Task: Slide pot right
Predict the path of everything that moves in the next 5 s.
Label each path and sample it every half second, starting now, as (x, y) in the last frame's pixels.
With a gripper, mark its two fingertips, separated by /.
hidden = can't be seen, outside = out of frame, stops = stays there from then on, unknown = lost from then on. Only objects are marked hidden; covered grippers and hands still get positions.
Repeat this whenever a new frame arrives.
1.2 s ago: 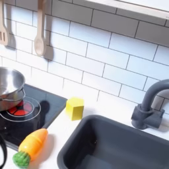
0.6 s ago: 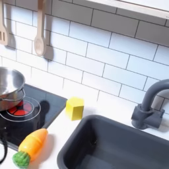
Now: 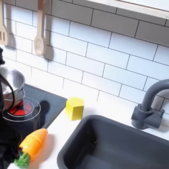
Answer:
gripper: outside outside/(5, 139) outside/(7, 112) outside/(11, 92) outside/(10, 83) outside/(11, 78) outside/(13, 74) outside/(10, 78) outside/(9, 83) outside/(9, 86) outside/(8, 90)

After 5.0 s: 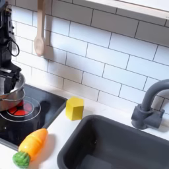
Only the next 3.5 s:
steel pot: (0, 89) (0, 89) (2, 93) (6, 97) (11, 102) (16, 107) (20, 112) (22, 114)
gripper: outside/(8, 90) outside/(8, 93) outside/(8, 101) outside/(16, 104) (2, 102)/(22, 108) (9, 107)/(29, 114) (13, 111)/(33, 119) (16, 106)/(36, 114)

